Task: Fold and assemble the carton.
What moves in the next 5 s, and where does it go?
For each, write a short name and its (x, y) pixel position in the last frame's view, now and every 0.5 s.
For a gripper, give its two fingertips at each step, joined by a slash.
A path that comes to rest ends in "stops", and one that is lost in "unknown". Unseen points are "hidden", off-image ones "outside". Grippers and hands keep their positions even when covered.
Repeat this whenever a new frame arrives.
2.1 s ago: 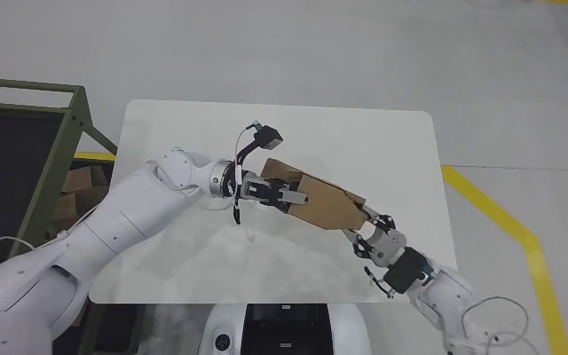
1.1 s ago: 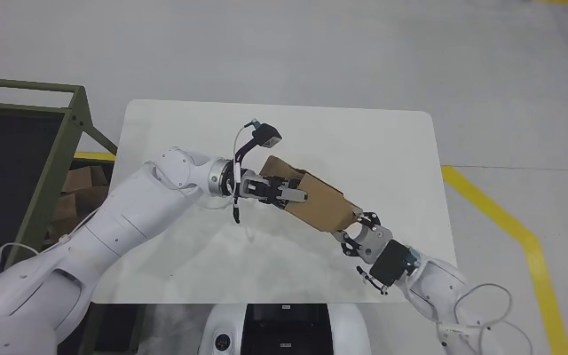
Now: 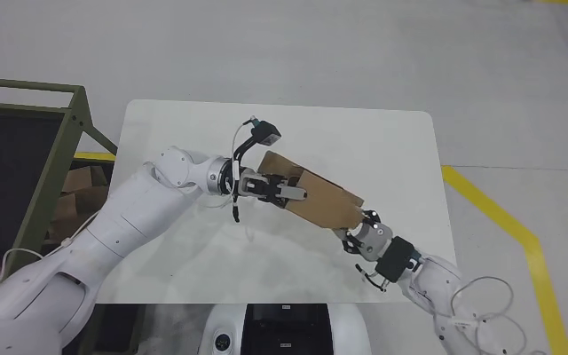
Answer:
robot's right gripper: (323, 222)/(337, 201) (323, 218)/(336, 199) (314, 216)/(327, 198) (307, 216)/(320, 196) (335, 216)/(351, 195) (364, 232)/(401, 193) (350, 235)/(410, 184) (343, 214)/(402, 173) (337, 213)/(392, 172) (327, 205)/(376, 164) (318, 204)/(366, 161)

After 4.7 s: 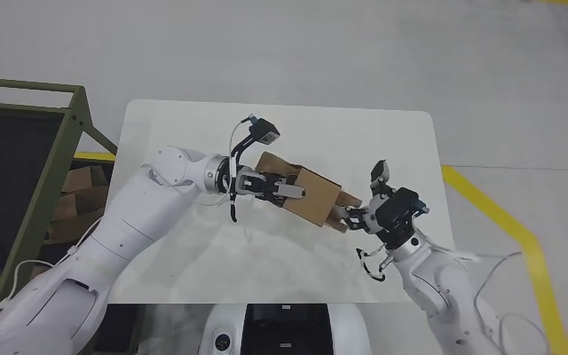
robot's right gripper: (321, 203)/(370, 162) (327, 204)/(374, 162) (369, 213)/(396, 177) (349, 207)/(372, 175) (340, 220)/(357, 179) (335, 222)/(351, 175) (325, 219)/(345, 171) (319, 219)/(339, 171) (339, 225)/(354, 175) (340, 239)/(339, 188) (336, 253)/(327, 198)

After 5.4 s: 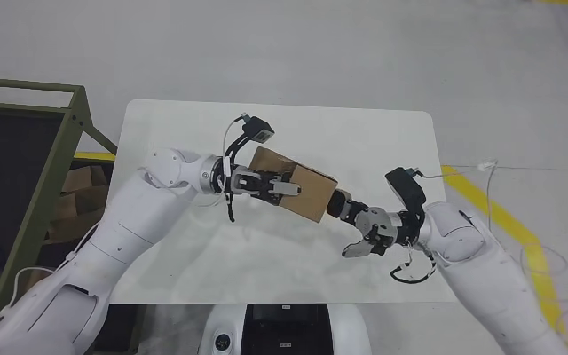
brown cardboard carton: (298, 185) (297, 185) (297, 185) (298, 185) (299, 186) (297, 190) (289, 195) (275, 197) (260, 198) (256, 201) (258, 205)
robot's left gripper: (301, 191)/(301, 191) (302, 193)/(302, 193) (304, 193)/(304, 193) (303, 191)/(303, 192) (301, 192)/(301, 192) (301, 192)/(301, 192) (294, 214)/(294, 214) (290, 217)/(290, 217) (278, 219)/(278, 220) (254, 223)/(254, 223) (258, 228)/(258, 229)
robot's right gripper: (346, 257)/(323, 201) (342, 257)/(318, 201) (337, 258)/(310, 201) (337, 252)/(310, 198) (351, 254)/(323, 199) (365, 252)/(336, 196) (375, 244)/(356, 187) (372, 237)/(358, 184) (367, 235)/(353, 183) stops

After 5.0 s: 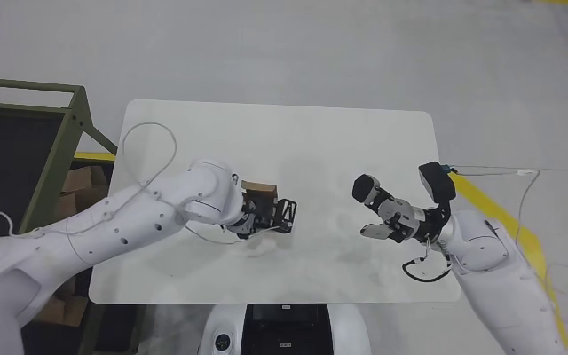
brown cardboard carton: (258, 205) (261, 198) (267, 200) (270, 202) stops
robot's left gripper: (258, 228)/(258, 229) (261, 220)/(261, 221) (267, 221)/(267, 221) (272, 210)/(268, 235) (279, 202)/(266, 255) (287, 200)/(279, 266) (246, 209)/(232, 278) (238, 188)/(241, 238) (222, 181)/(242, 202) (217, 187)/(242, 204) (215, 189)/(250, 196)
robot's right gripper: (363, 234)/(351, 184) (363, 235)/(350, 184) (364, 237)/(351, 185) (365, 236)/(352, 184) (363, 234)/(351, 184) (365, 230)/(355, 186) (348, 234)/(348, 197) (316, 185)/(350, 184) (305, 200)/(346, 192) (301, 208)/(343, 198) (289, 206)/(332, 197)

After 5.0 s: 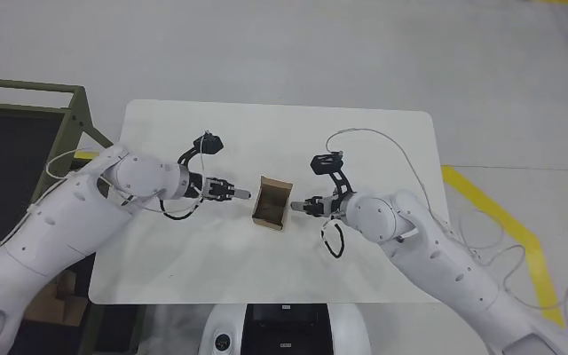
robot's left gripper: (215, 189)/(250, 196) (221, 189)/(259, 196) (226, 189)/(265, 199) (227, 192)/(268, 202) (227, 193)/(268, 203) (227, 196)/(268, 207) (226, 199)/(268, 211) (230, 196)/(268, 208) (230, 182)/(253, 185) (254, 157)/(276, 172) (253, 153)/(276, 166)
robot's right gripper: (289, 206)/(332, 197) (288, 204)/(330, 196) (281, 207)/(325, 196) (278, 205)/(324, 195) (279, 202)/(325, 193) (277, 201)/(324, 192) (279, 201)/(326, 191) (275, 197)/(321, 187) (285, 194)/(323, 184) (290, 206)/(329, 192) (290, 217)/(329, 198)

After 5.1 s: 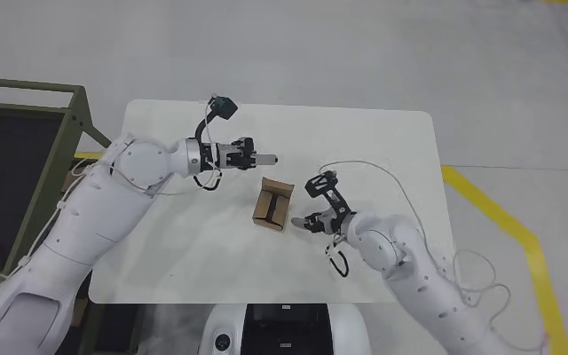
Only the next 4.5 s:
brown cardboard carton: (273, 204) (273, 204) (273, 204) (273, 203) (275, 200) (276, 196) stops
robot's left gripper: (253, 148)/(277, 161) (259, 138)/(278, 152) (260, 137)/(279, 150) (259, 140)/(275, 155) (261, 143)/(278, 157) (267, 150)/(283, 166) (272, 158)/(283, 177) (276, 169)/(284, 191) (277, 177)/(284, 201) (278, 177)/(287, 201)
robot's right gripper: (290, 222)/(330, 200) (280, 233)/(319, 203) (270, 240)/(307, 207) (270, 227)/(310, 200) (275, 225)/(316, 199) (279, 219)/(321, 197) (285, 209)/(327, 192) (292, 212)/(333, 195) stops

